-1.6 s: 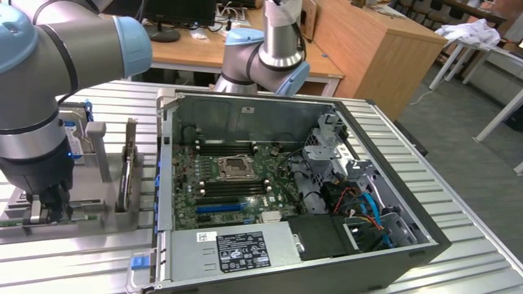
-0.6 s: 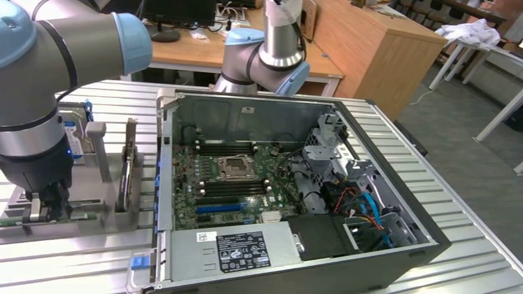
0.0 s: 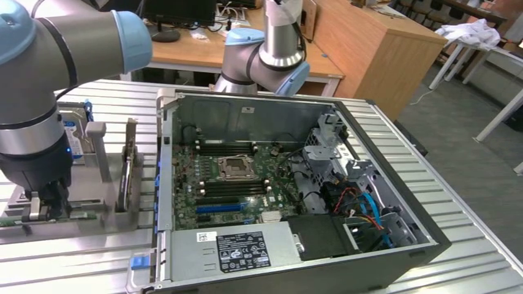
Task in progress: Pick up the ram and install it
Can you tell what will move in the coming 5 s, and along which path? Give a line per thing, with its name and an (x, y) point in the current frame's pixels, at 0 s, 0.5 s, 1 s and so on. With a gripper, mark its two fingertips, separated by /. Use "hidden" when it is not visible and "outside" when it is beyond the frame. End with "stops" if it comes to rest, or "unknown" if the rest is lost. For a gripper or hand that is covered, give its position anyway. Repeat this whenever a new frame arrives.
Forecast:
green RAM stick: (47, 219) (46, 218) (45, 217) (45, 216) (44, 215) (44, 214) (43, 213) (43, 211) (42, 209) (42, 207) (41, 205)
gripper: (62, 214)/(62, 215) (62, 213)/(62, 214) (61, 212)/(61, 213) (61, 210)/(60, 211) (60, 209)/(60, 210) (60, 208)/(59, 209) (59, 207)/(59, 208) (59, 206)/(59, 207) (58, 204)/(58, 205) (57, 202)/(57, 203) (56, 199)/(56, 200)

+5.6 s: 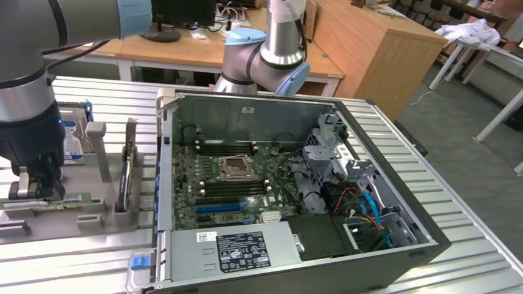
green RAM stick: (40, 203) (39, 200) (38, 197) (38, 195) (37, 192) (36, 189) (35, 185) (35, 182) (34, 179) stops
gripper: (55, 196)/(55, 197) (55, 194)/(54, 195) (54, 191)/(54, 192) (53, 189)/(53, 190) (52, 186)/(52, 187) (52, 183)/(51, 184) (51, 180)/(50, 181) (50, 176)/(49, 177) (49, 174)/(49, 175) stops

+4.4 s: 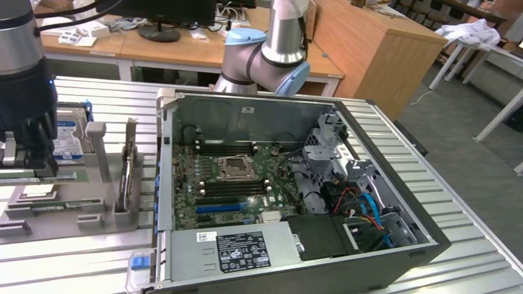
green RAM stick: (34, 177) (33, 175) (32, 174) (32, 171) (31, 169) (31, 166) (30, 162) (28, 156) (27, 150) (26, 144) (25, 140)
gripper: (49, 172)/(48, 173) (48, 170)/(48, 171) (48, 169)/(48, 170) (48, 166)/(48, 167) (48, 164)/(48, 165) (48, 161)/(47, 162) (47, 158)/(47, 159) (47, 155)/(46, 156) (45, 149)/(45, 150) (42, 137)/(41, 138) (41, 134)/(40, 135)

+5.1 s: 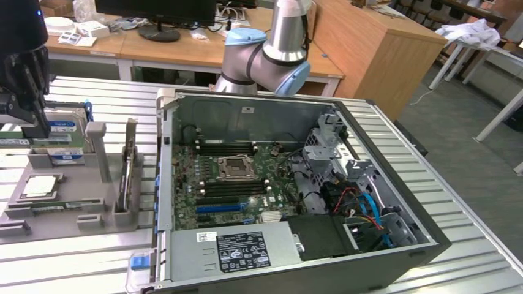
green RAM stick: (25, 140) (23, 137) (23, 134) (22, 131) (31, 132) (40, 132) (48, 133) (56, 133) (65, 133) (74, 133) (86, 134)
gripper: (41, 133)/(40, 134) (40, 130)/(39, 131) (39, 127)/(39, 127) (39, 126)/(38, 127) (46, 126)/(45, 127) (57, 126)/(57, 127) (69, 127)/(68, 127) (77, 127)/(77, 128) (86, 127)/(85, 128) (96, 127)/(96, 128) (107, 128)/(107, 128)

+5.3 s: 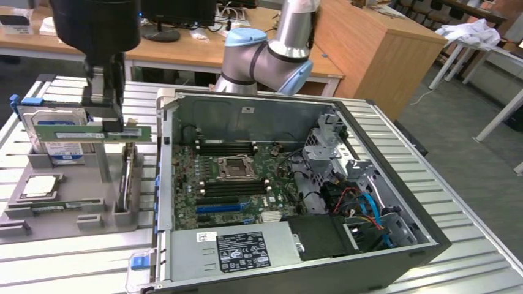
green RAM stick: (94, 134) (101, 134) (111, 134) (122, 135) (134, 135) (146, 135) (158, 135) (171, 135) (184, 136) (196, 136) (206, 136)
gripper: (113, 128)/(113, 129) (122, 128)/(122, 129) (131, 128)/(131, 129) (141, 128)/(141, 129) (151, 129)/(151, 130) (164, 129)/(164, 130) (177, 129)/(177, 130) (190, 130)/(190, 131) (202, 130)/(203, 131) (214, 130)/(214, 131) (225, 131)/(225, 131)

